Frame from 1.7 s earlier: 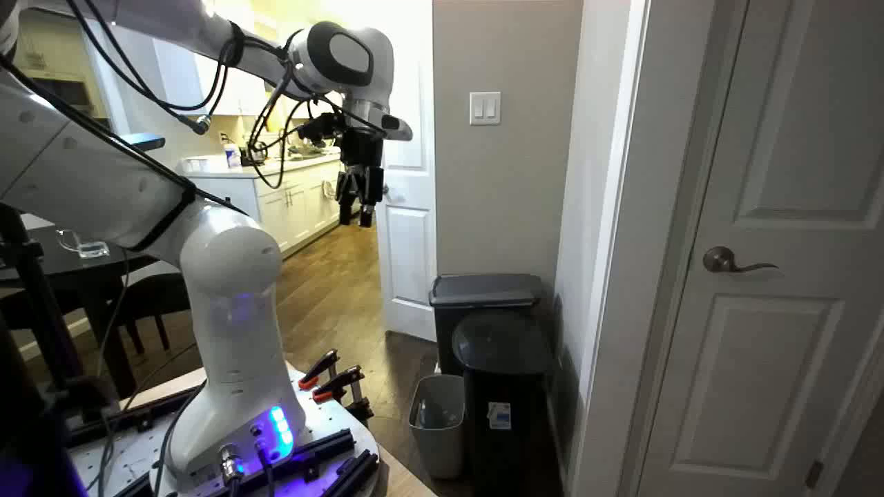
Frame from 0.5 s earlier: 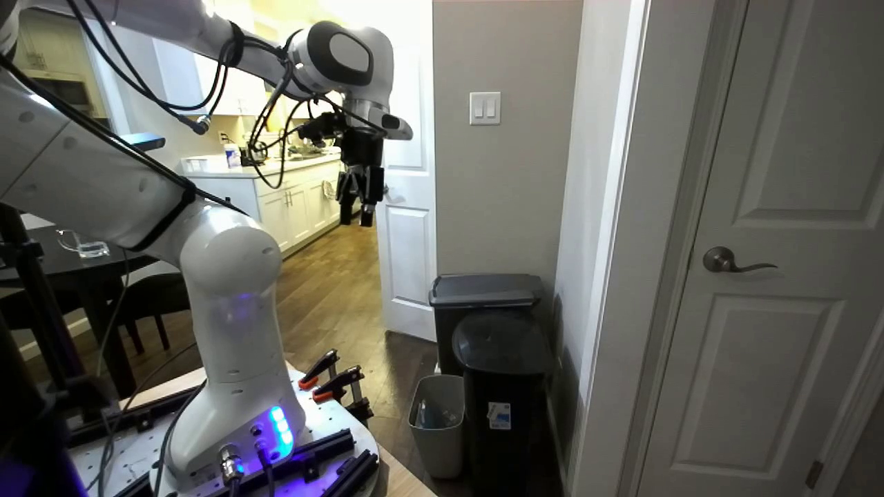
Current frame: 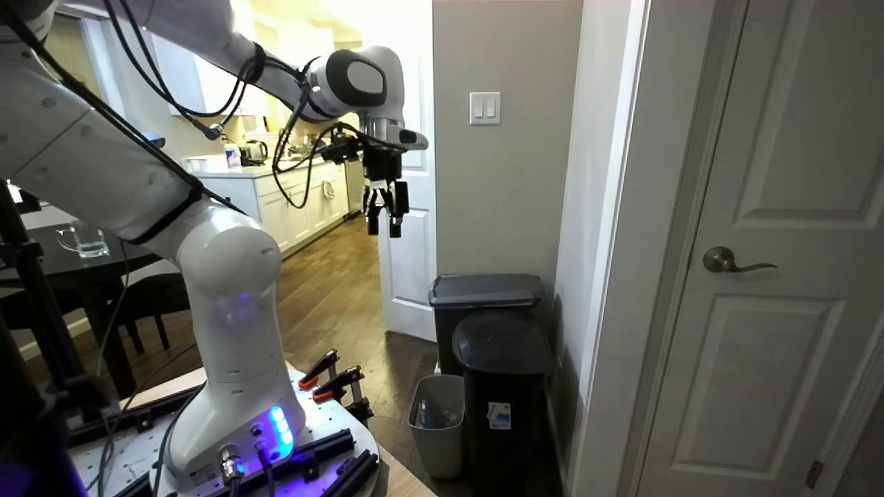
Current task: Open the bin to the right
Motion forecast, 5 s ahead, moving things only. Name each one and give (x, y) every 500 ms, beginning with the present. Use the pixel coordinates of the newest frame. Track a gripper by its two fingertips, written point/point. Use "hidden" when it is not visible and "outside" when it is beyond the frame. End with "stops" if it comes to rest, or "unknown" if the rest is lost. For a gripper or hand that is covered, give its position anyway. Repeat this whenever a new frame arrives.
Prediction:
gripper: (395, 238)/(375, 236) (442, 254)/(423, 256) (457, 258)/(437, 262) (457, 259)/(437, 263) (460, 258)/(439, 263) (478, 260)/(455, 265) (479, 269)/(457, 274) (476, 277)/(453, 283) (476, 277)/(454, 283) (468, 283)/(446, 290) (466, 295)/(445, 304)

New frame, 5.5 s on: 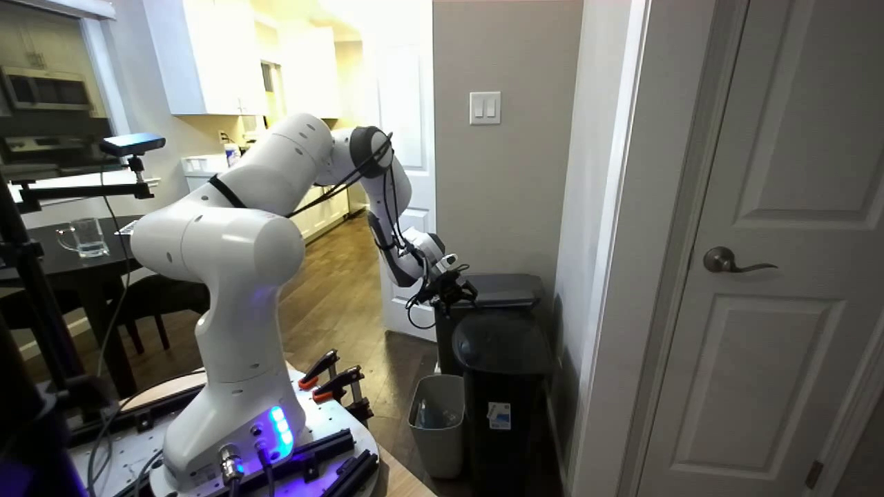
black bin lid: (501, 341) (501, 341) (501, 341) (501, 341) (501, 341) (506, 341) (517, 340) (529, 338) (532, 333) (534, 330) (537, 325)
black bin with sticker: (504, 406) (504, 406) (504, 406) (504, 406) (504, 406) (507, 406) (514, 405) (522, 405) stops
gripper: (478, 309)/(457, 321) (483, 312)/(463, 324) (482, 312)/(463, 324) (471, 314)/(452, 326) (465, 325)/(446, 337) (475, 316)/(458, 332) (483, 305)/(469, 323) (496, 296)/(482, 315) (505, 288)/(491, 308) (510, 281)/(496, 301) (523, 277)/(506, 295)

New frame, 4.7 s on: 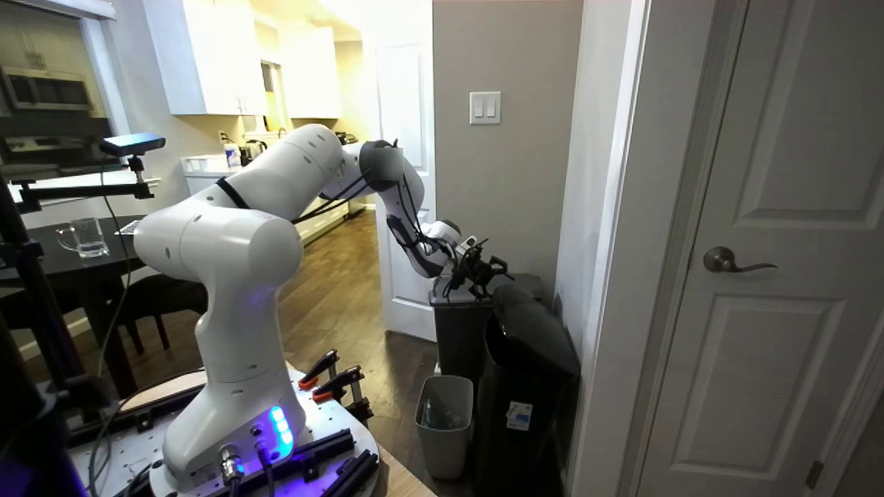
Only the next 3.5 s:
black bin lid: (535, 329) (538, 323) (543, 319) (542, 315) (541, 312) (547, 311) (552, 309) (557, 308)
black bin with sticker: (524, 405) (523, 405) (522, 405) (514, 405) (506, 406) stops
gripper: (513, 280)/(498, 299) (526, 275)/(509, 294) (534, 269)/(517, 287) (546, 261)/(527, 277) (554, 256)/(535, 272) (558, 251)/(538, 267) (560, 249)/(541, 265) (569, 242)/(549, 257)

